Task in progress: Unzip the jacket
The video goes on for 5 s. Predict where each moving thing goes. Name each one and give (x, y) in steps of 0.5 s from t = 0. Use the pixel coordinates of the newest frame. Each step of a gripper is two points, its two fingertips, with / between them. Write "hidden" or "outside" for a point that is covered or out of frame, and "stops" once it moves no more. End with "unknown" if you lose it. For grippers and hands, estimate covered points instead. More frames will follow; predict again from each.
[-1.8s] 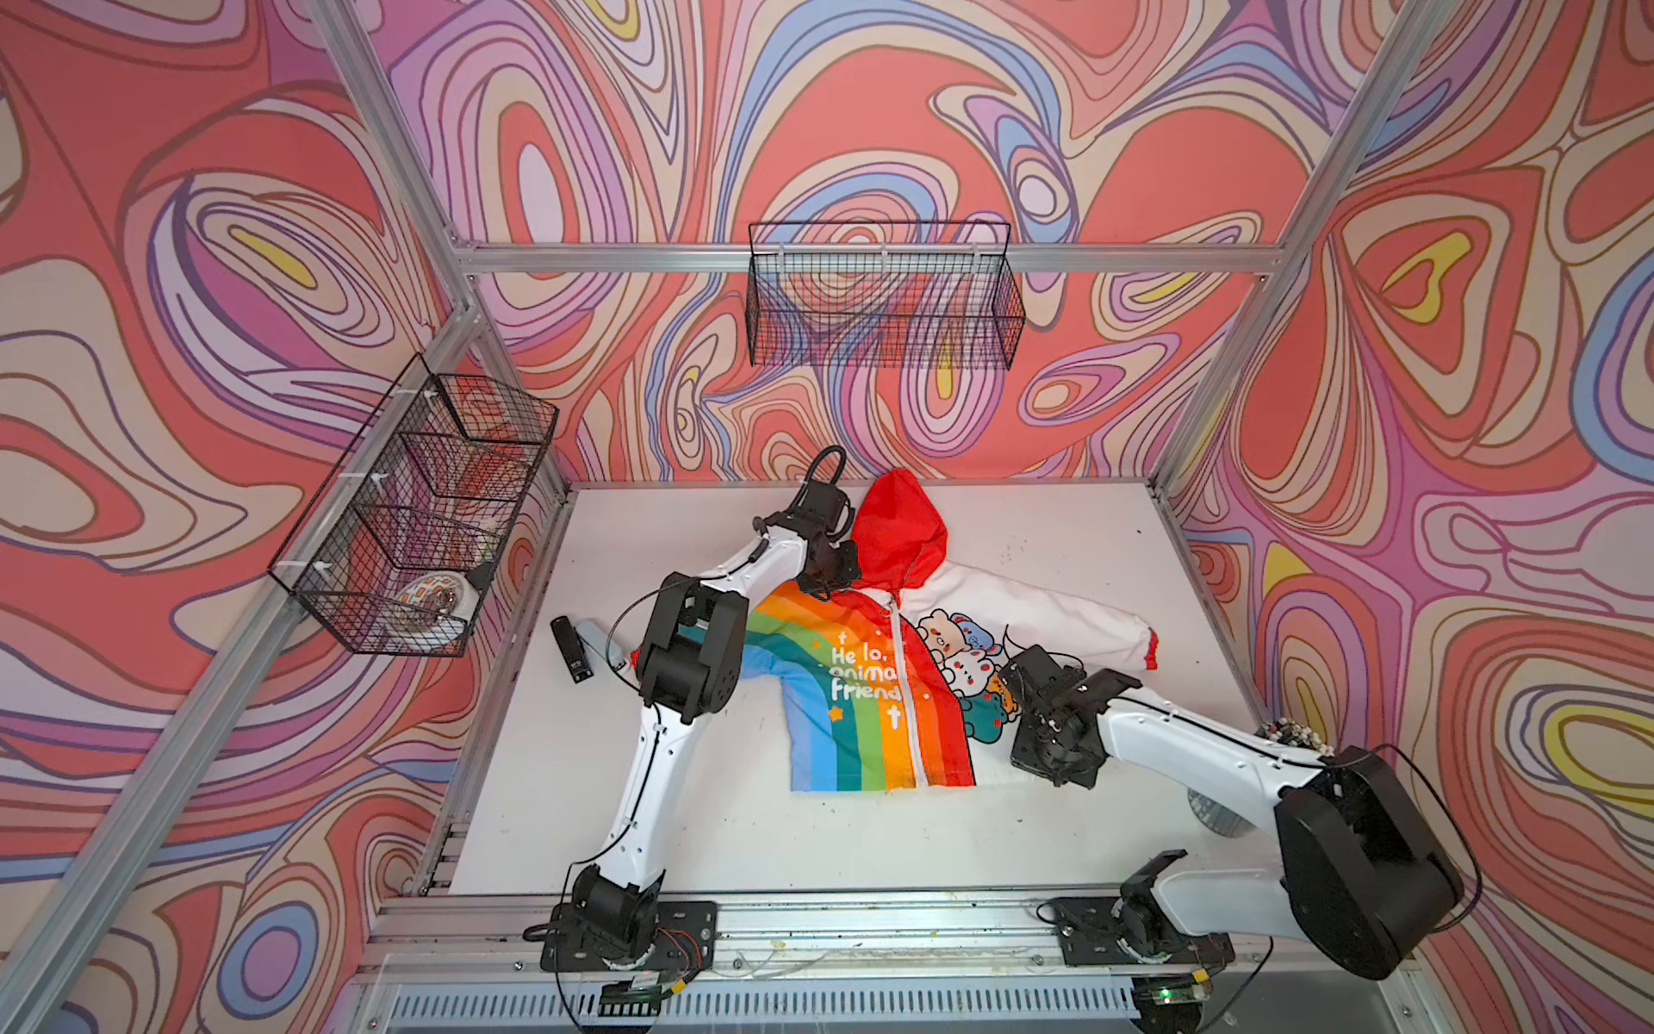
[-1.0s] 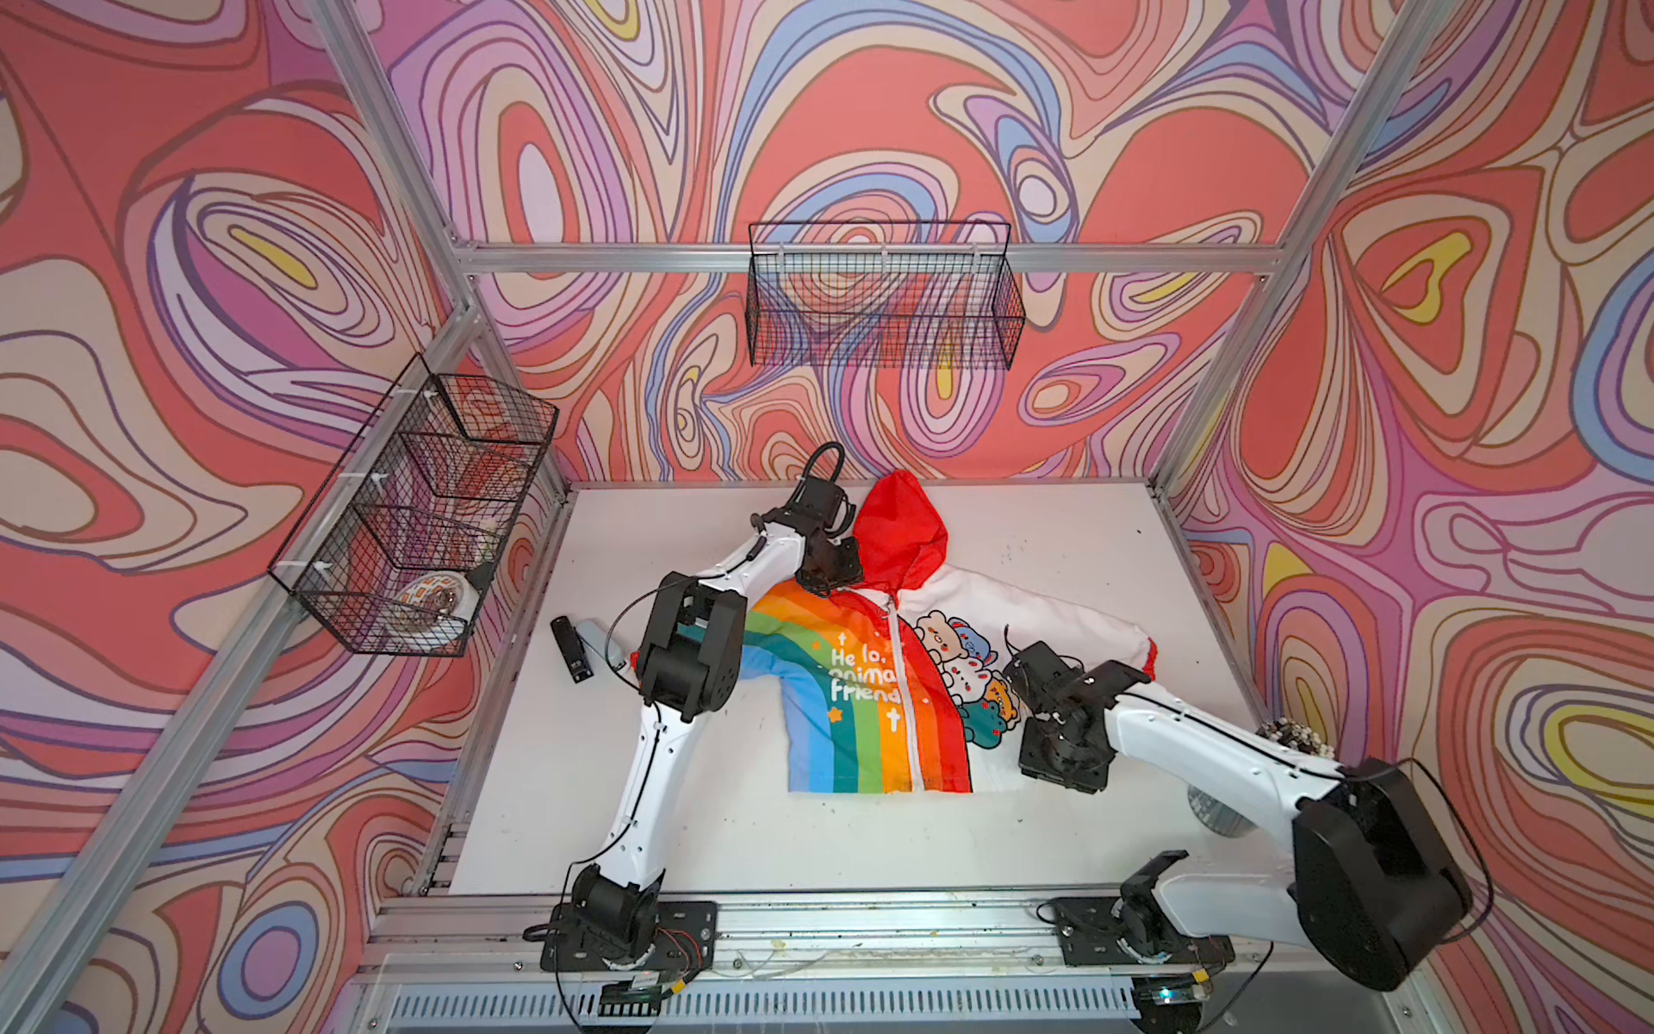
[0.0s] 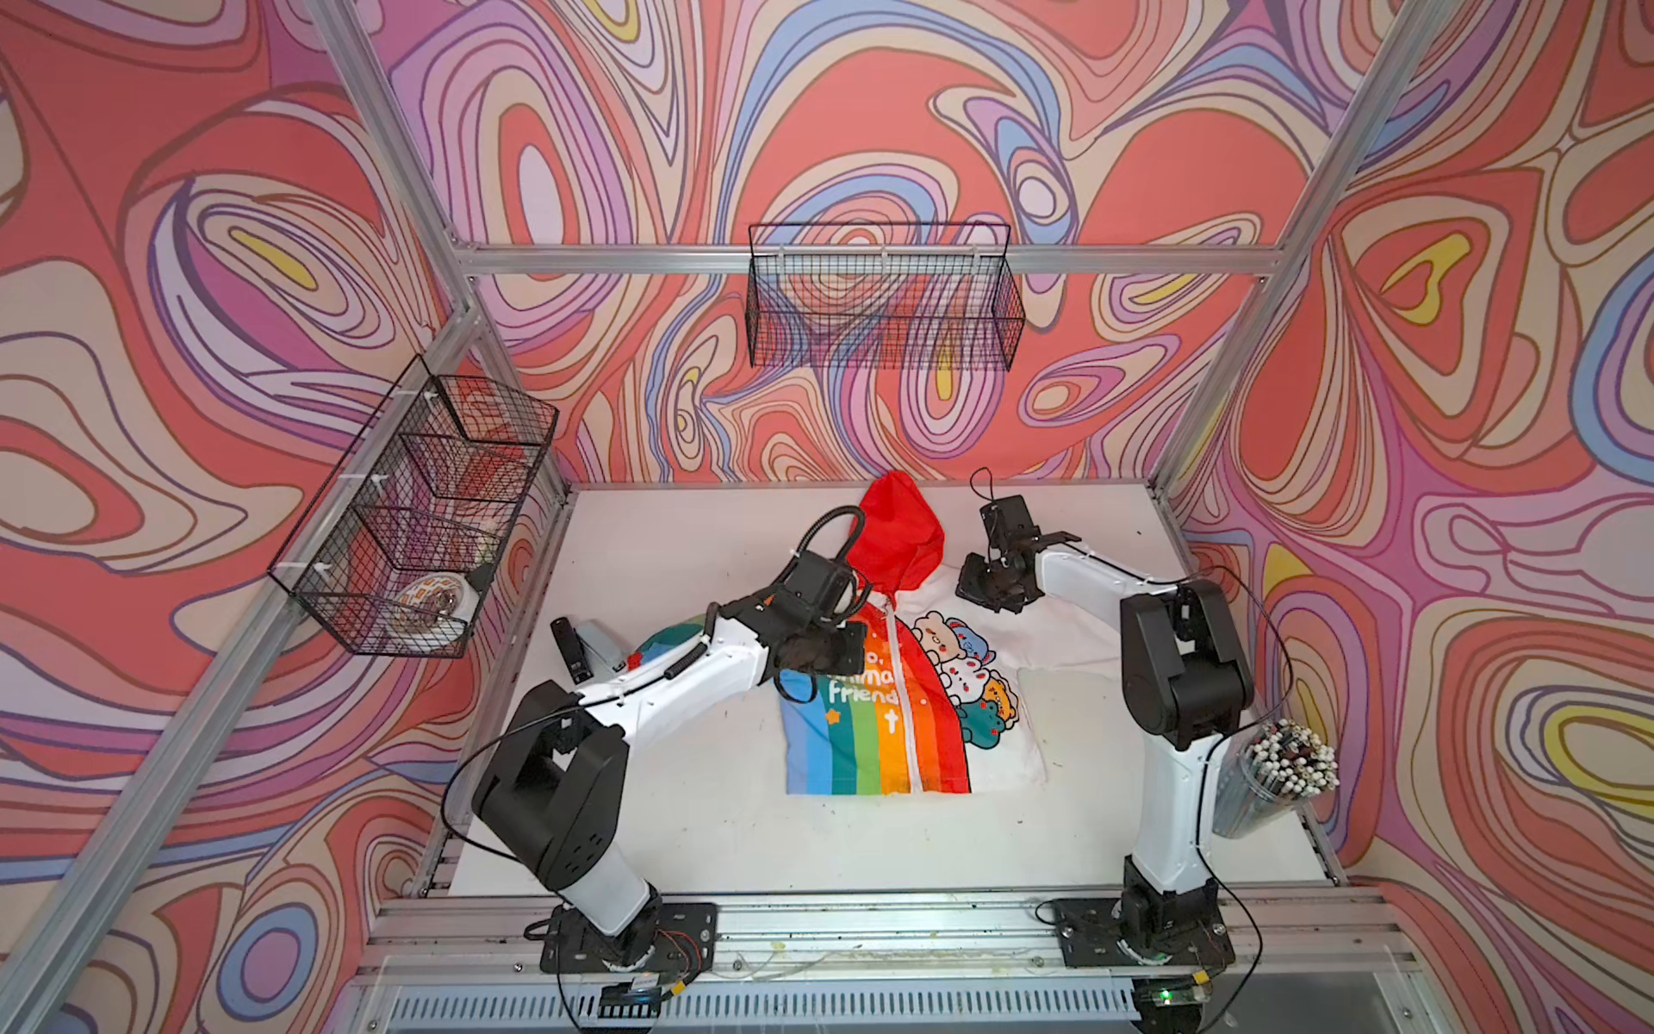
robot's left gripper: (857, 653)/(862, 653) (862, 709)/(862, 709) (843, 735)/(843, 735) (842, 744)/(842, 744) (864, 643)/(876, 644) (896, 591)/(906, 592) (898, 594)/(905, 593) (888, 590)/(894, 590) (889, 602)/(894, 601) stops
robot's right gripper: (969, 594)/(970, 594) (961, 581)/(962, 581) (965, 577)/(966, 578) (970, 571)/(973, 572) (952, 568)/(962, 573) (918, 592)/(924, 596) (906, 610)/(911, 615) (902, 608)/(906, 612) stops

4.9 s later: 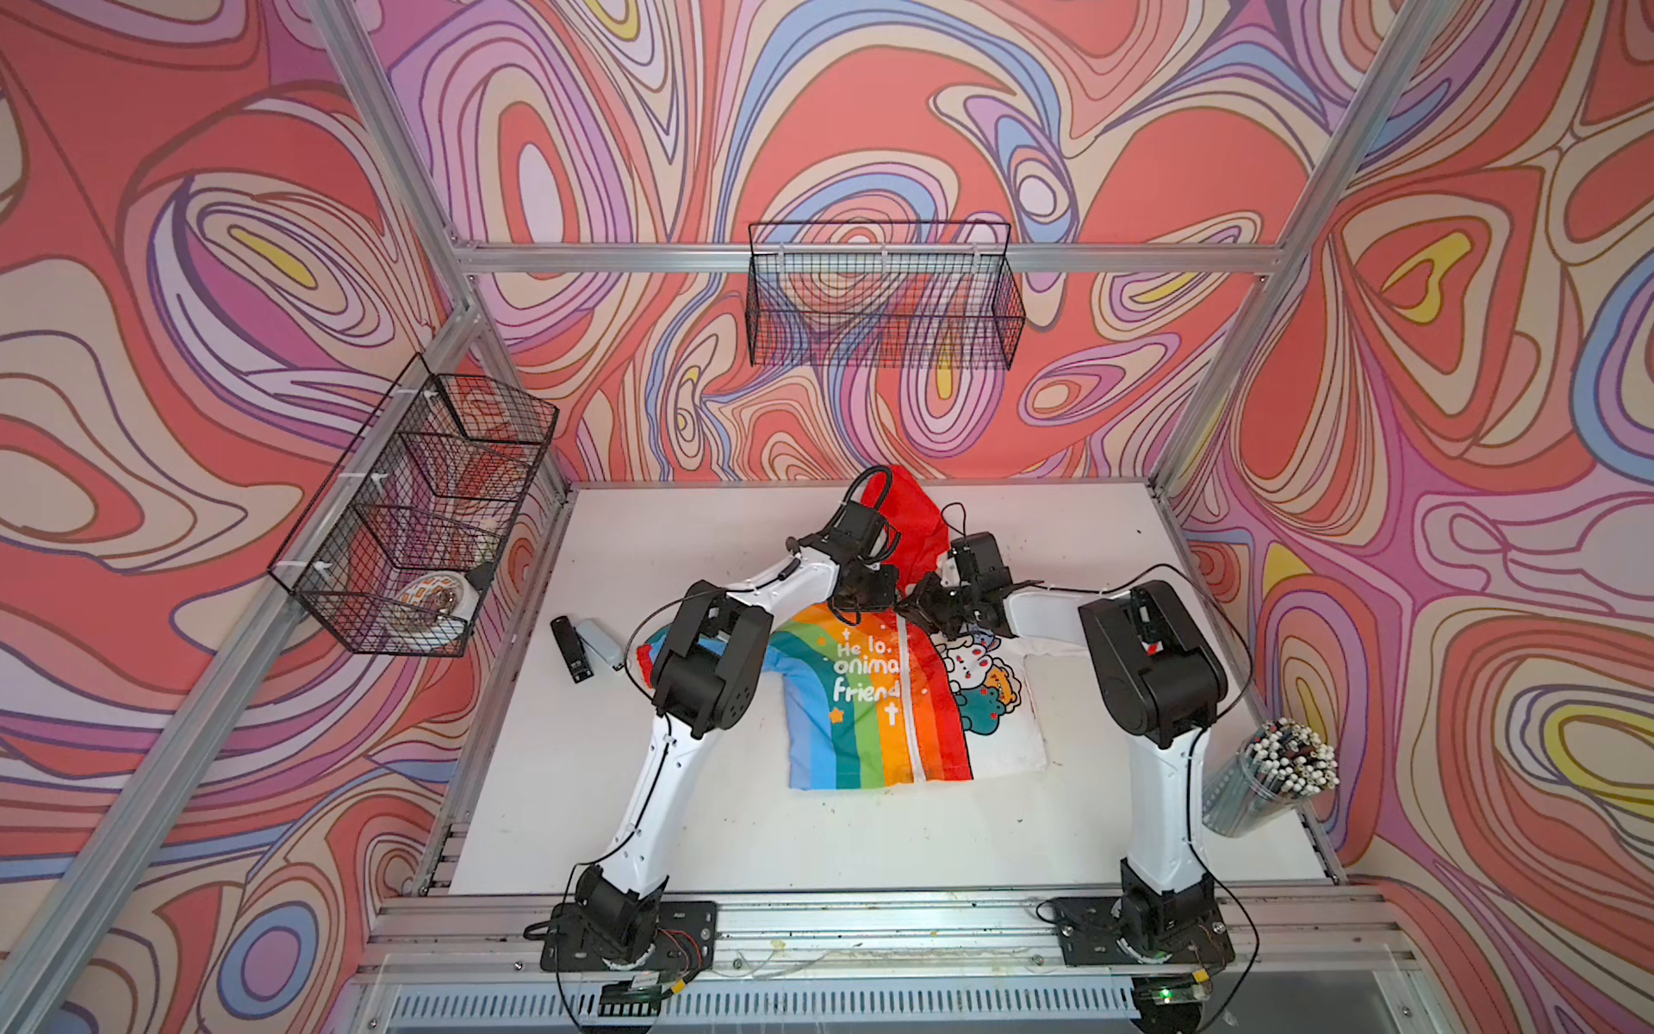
robot's left gripper: (891, 603)/(891, 603) (892, 603)/(892, 603) (892, 602)/(892, 602) (890, 602)/(890, 602) (884, 599)/(889, 598) (898, 561)/(899, 561) (896, 580)/(896, 580) (887, 591)/(887, 591) stops

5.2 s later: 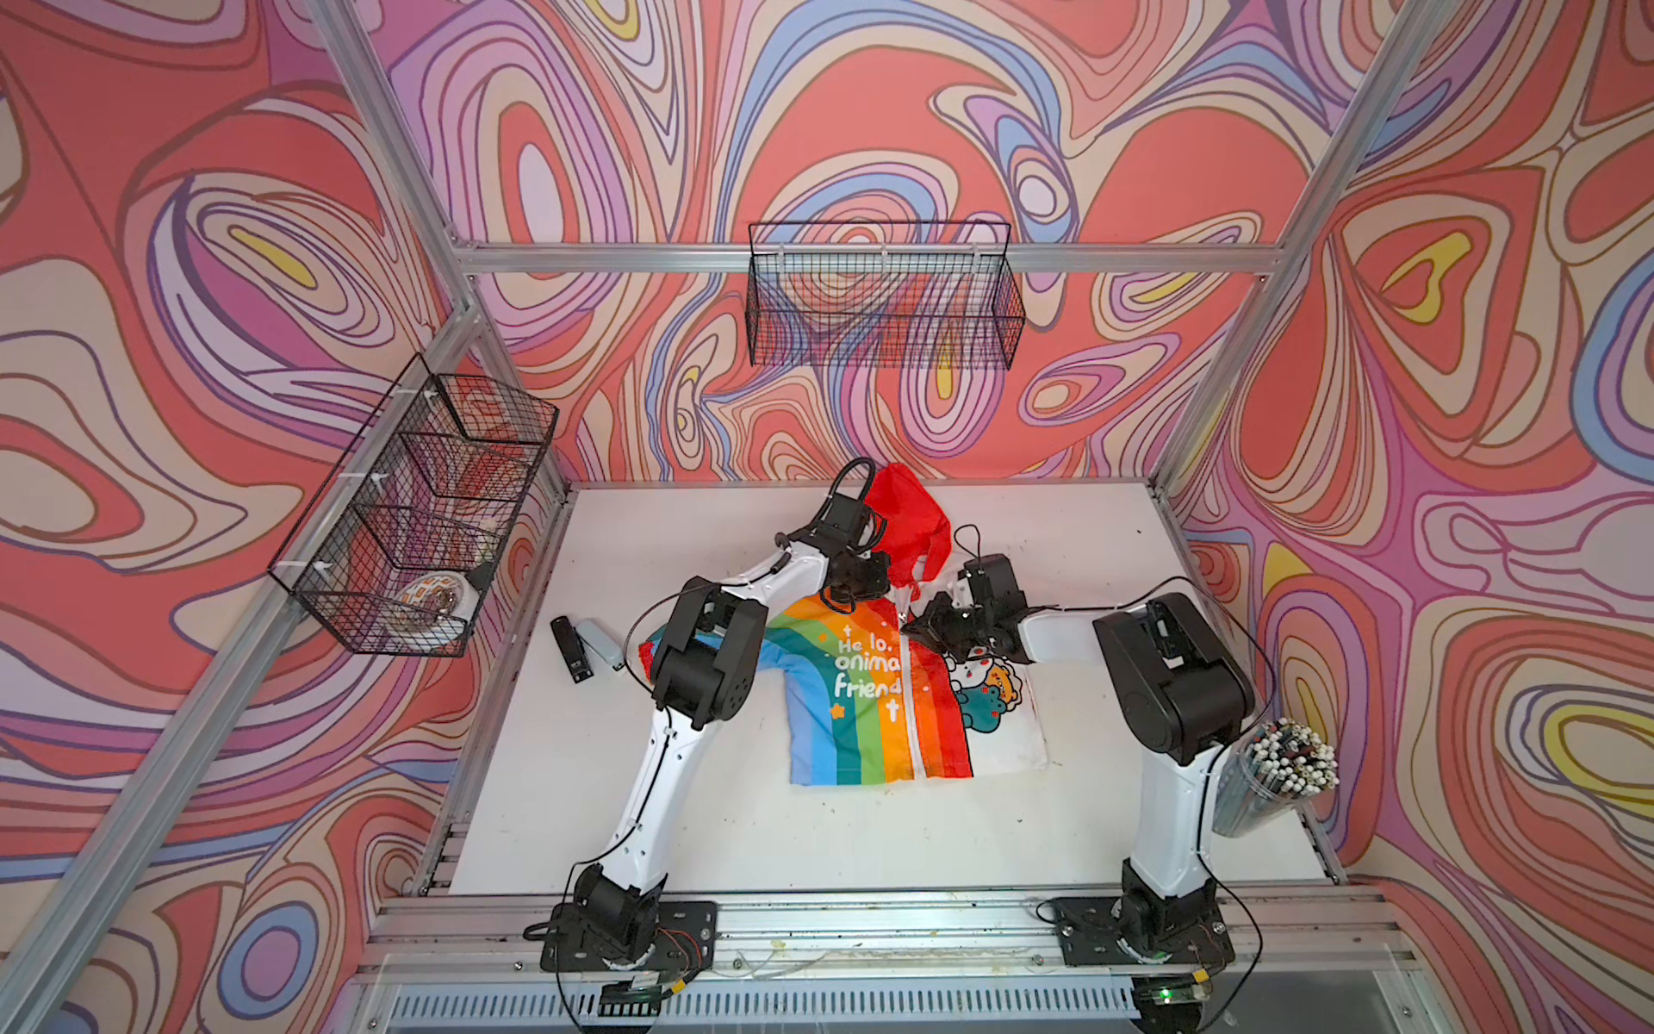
robot's right gripper: (903, 630)/(904, 631) (902, 643)/(902, 643) (900, 655)/(901, 655) (903, 670)/(904, 671) (904, 685)/(904, 685) (911, 703)/(911, 704) (907, 719)/(908, 719) (908, 732)/(908, 732) (909, 744)/(910, 744) (915, 762)/(915, 762) (915, 776)/(916, 777)

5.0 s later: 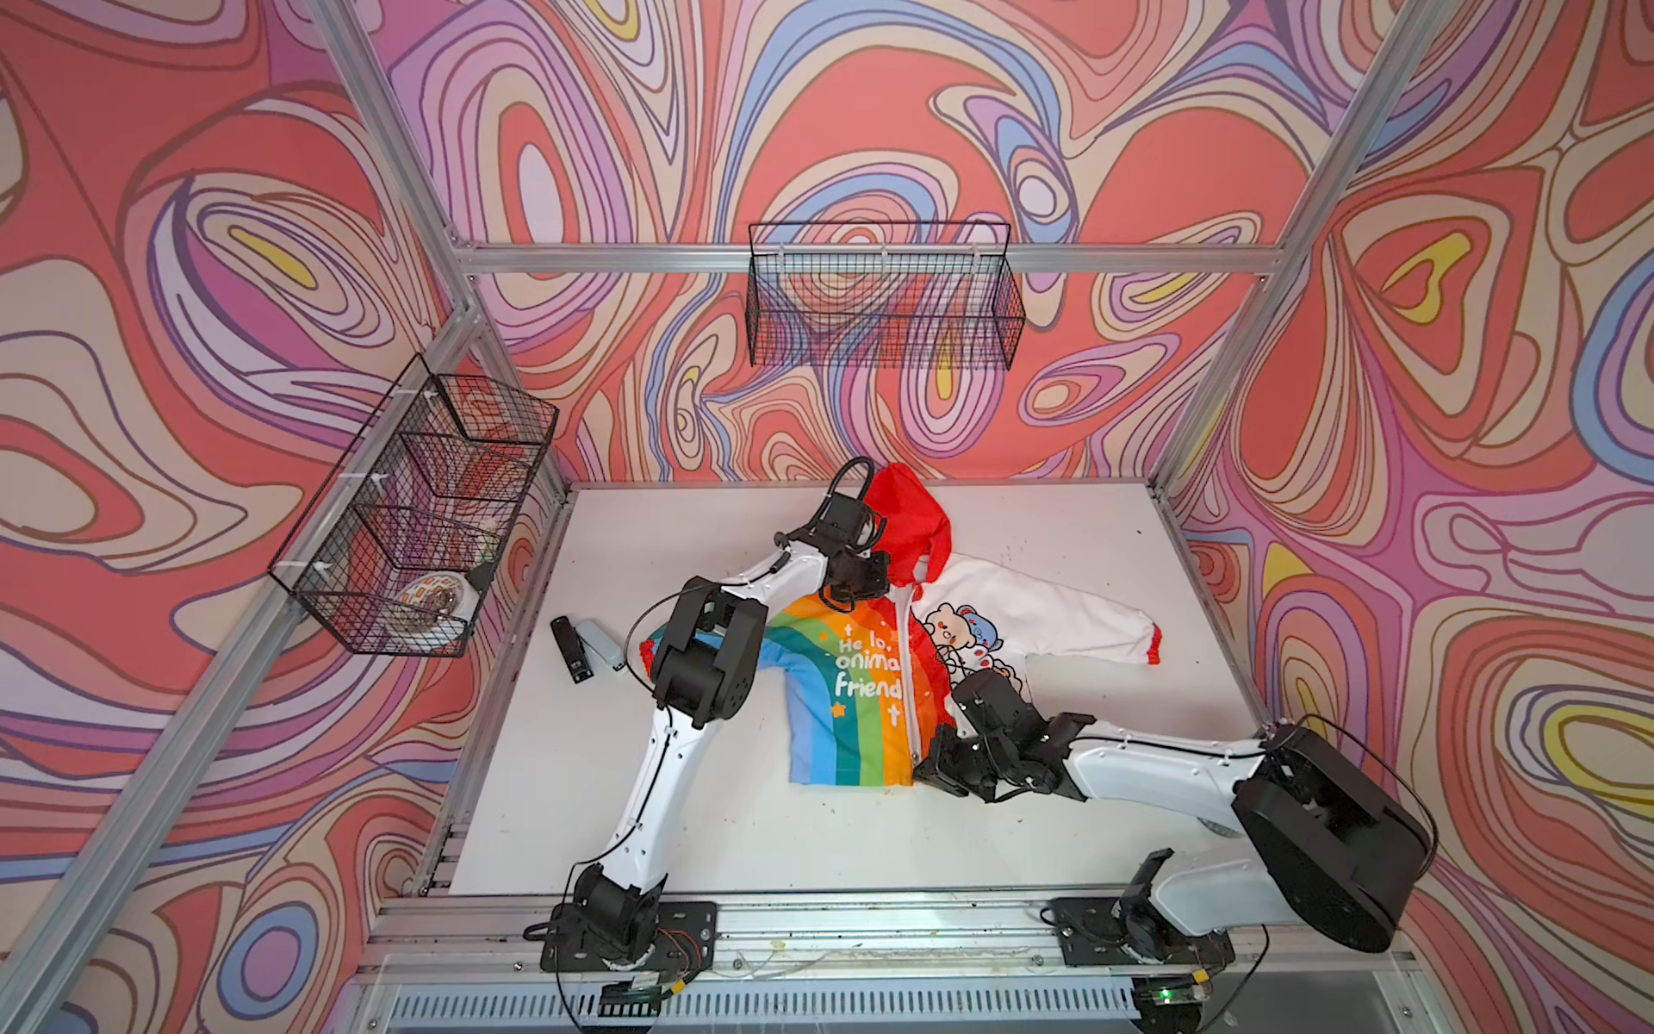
robot's left gripper: (887, 589)/(887, 589) (887, 589)/(887, 589) (887, 589)/(887, 589) (888, 589)/(888, 589) (889, 587)/(900, 585) (863, 551)/(897, 545) (870, 680)/(887, 682) (859, 713)/(863, 713) (842, 732)/(842, 732) (835, 727)/(835, 727) (816, 731)/(816, 731)
robot's right gripper: (915, 775)/(916, 776) (920, 784)/(921, 784) (925, 793)/(926, 793) (930, 799)/(930, 800) (923, 775)/(939, 782) (948, 718)/(969, 722) (1001, 707)/(1013, 711) (994, 709)/(1000, 711) (993, 718)/(996, 720) (995, 718)/(999, 719) (1006, 721)/(1010, 723)

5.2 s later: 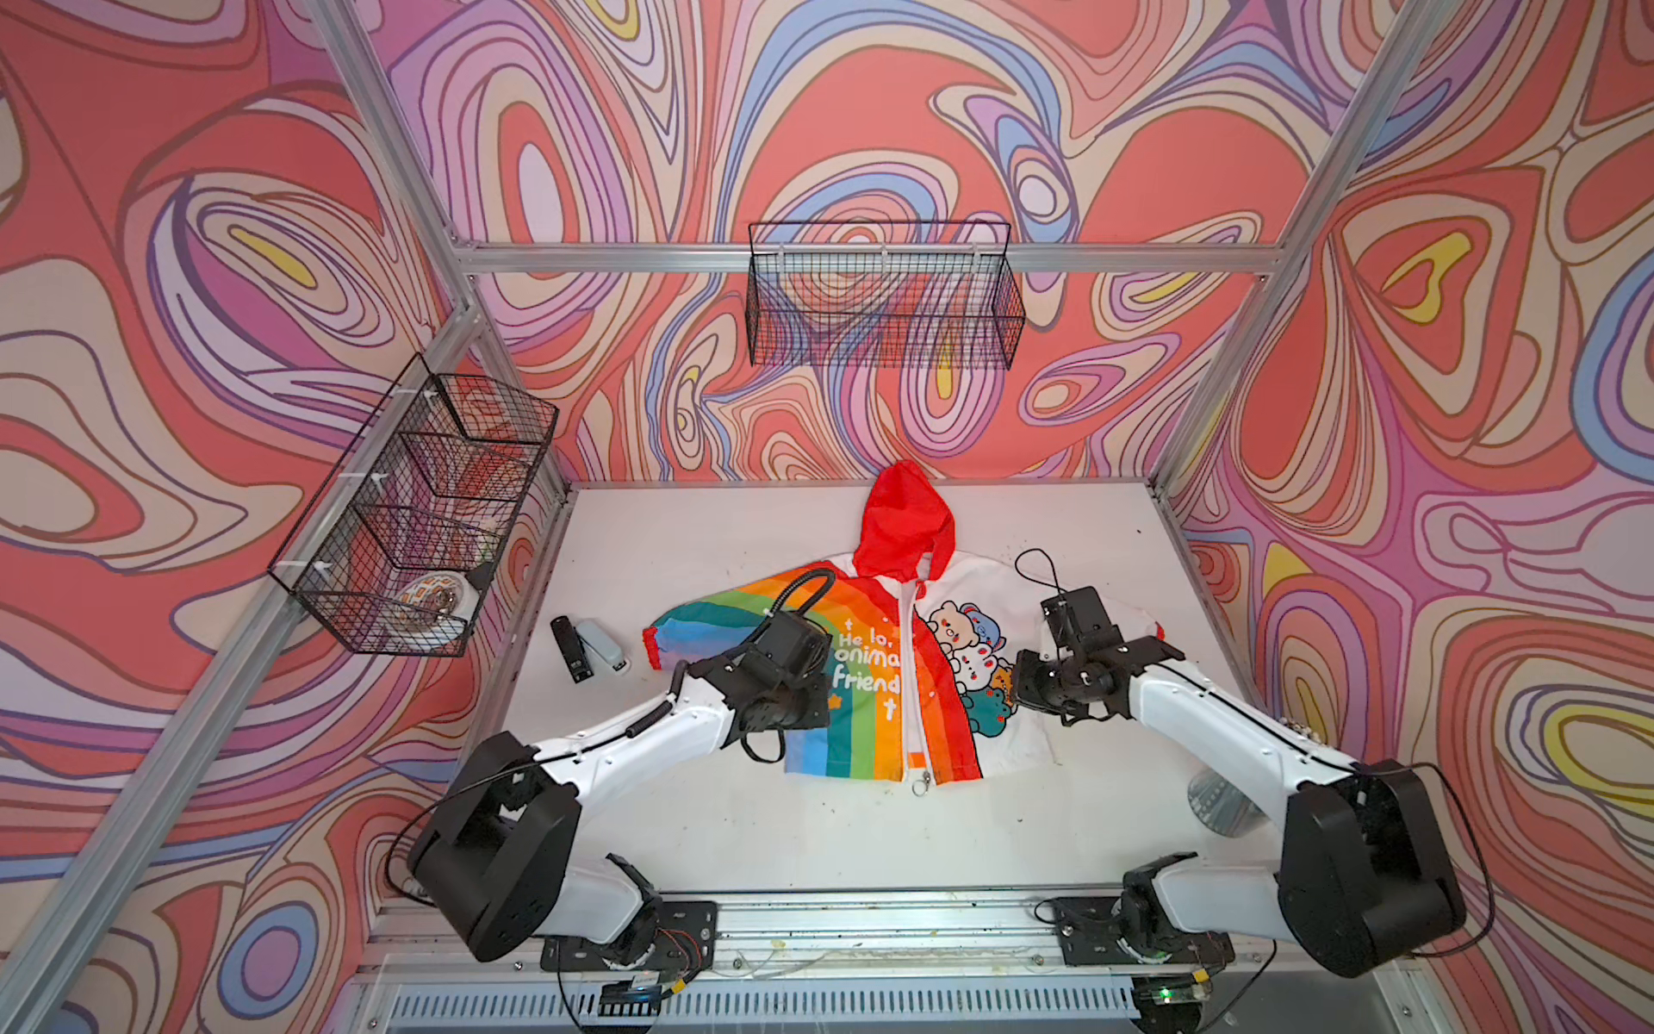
robot's left gripper: (816, 704)/(816, 704) (835, 581)/(835, 581) (856, 572)/(858, 572) (849, 582)/(856, 581) (826, 589)/(831, 588) (799, 596)/(803, 595) (785, 603)/(788, 602) (771, 610)/(781, 606) (735, 587)/(752, 581) (673, 639)/(688, 631) (658, 642)/(683, 628)
robot's right gripper: (1014, 691)/(1017, 692) (978, 597)/(980, 597) (973, 595)/(976, 596) (973, 595)/(975, 595) (977, 591)/(979, 592) (985, 591)/(988, 592) (996, 594)/(999, 596) (1016, 611)/(1020, 612) (1087, 605)/(1091, 607) (1149, 620)/(1165, 628) (1141, 629)/(1161, 642)

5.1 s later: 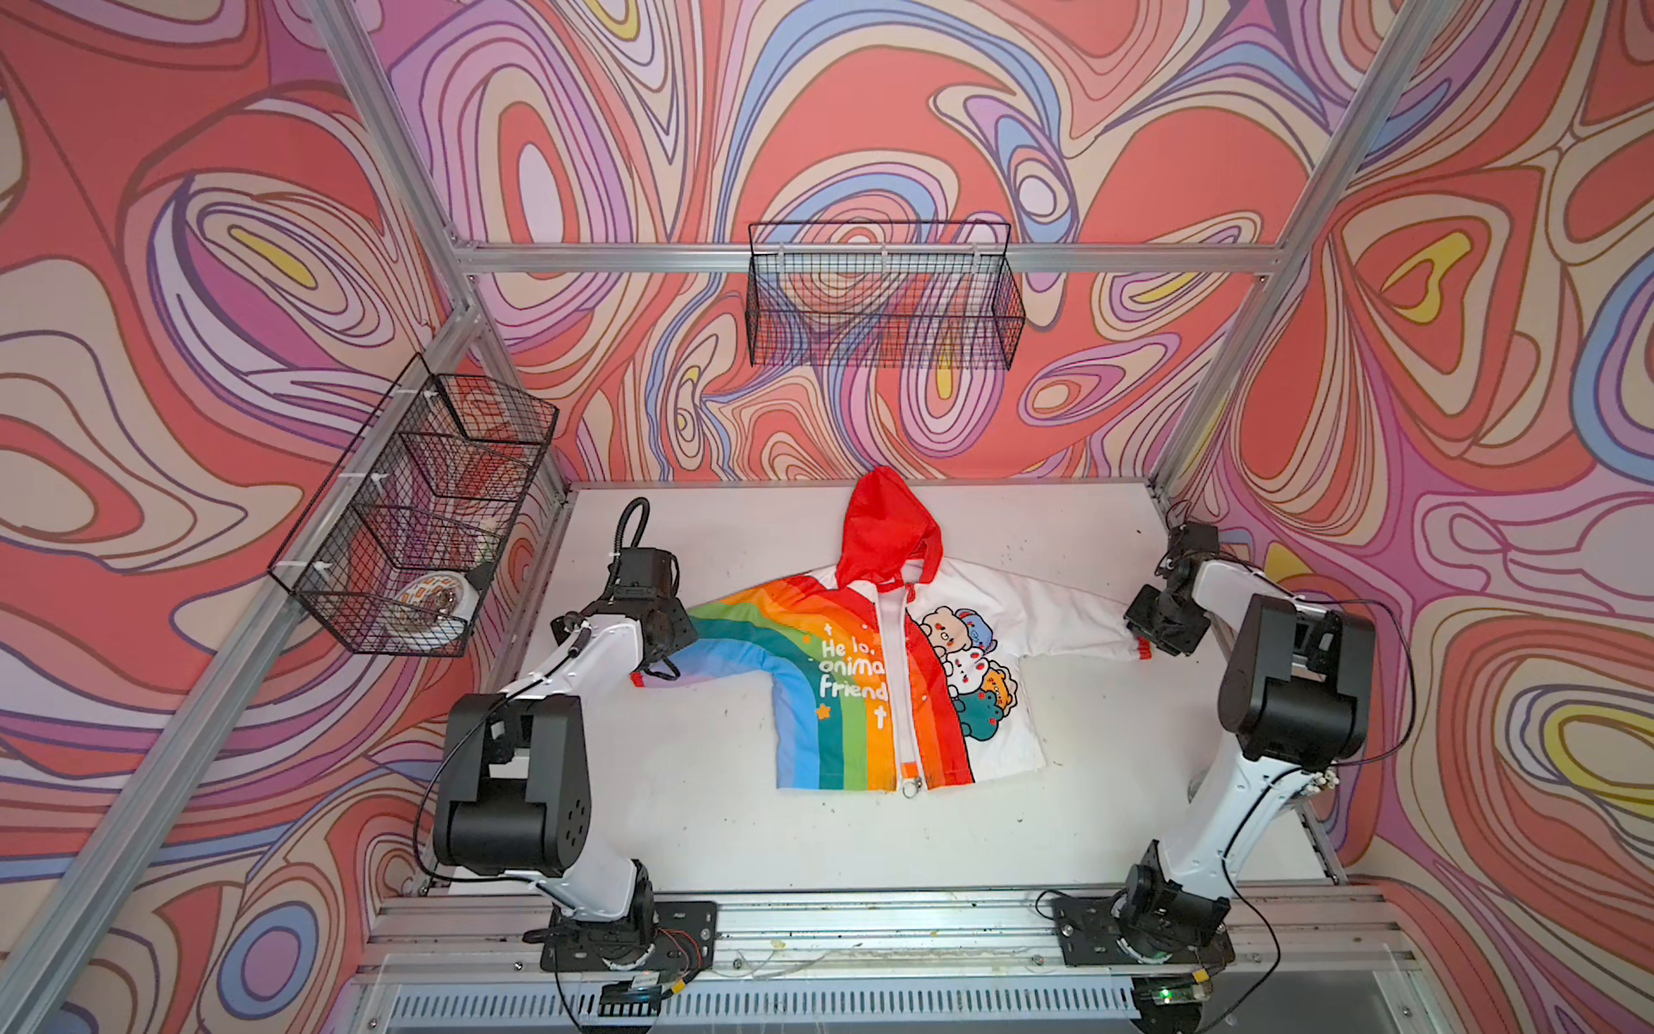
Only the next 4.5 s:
robot's left gripper: (650, 646)/(680, 630) (627, 662)/(660, 641) (634, 672)/(661, 656) (632, 685)/(651, 673) (634, 678)/(640, 674) (634, 677)/(639, 674) (613, 670)/(650, 645) (714, 604)/(734, 599) (811, 600)/(811, 600) (805, 594)/(805, 594)
robot's right gripper: (1138, 633)/(1158, 645) (1141, 636)/(1146, 640) (1142, 636)/(1145, 638) (1142, 636)/(1145, 638) (1145, 636)/(1147, 637) (1154, 640)/(1155, 640) (1155, 611)/(1180, 630) (989, 577)/(1008, 583) (855, 721)/(856, 721) (845, 772)/(846, 772)

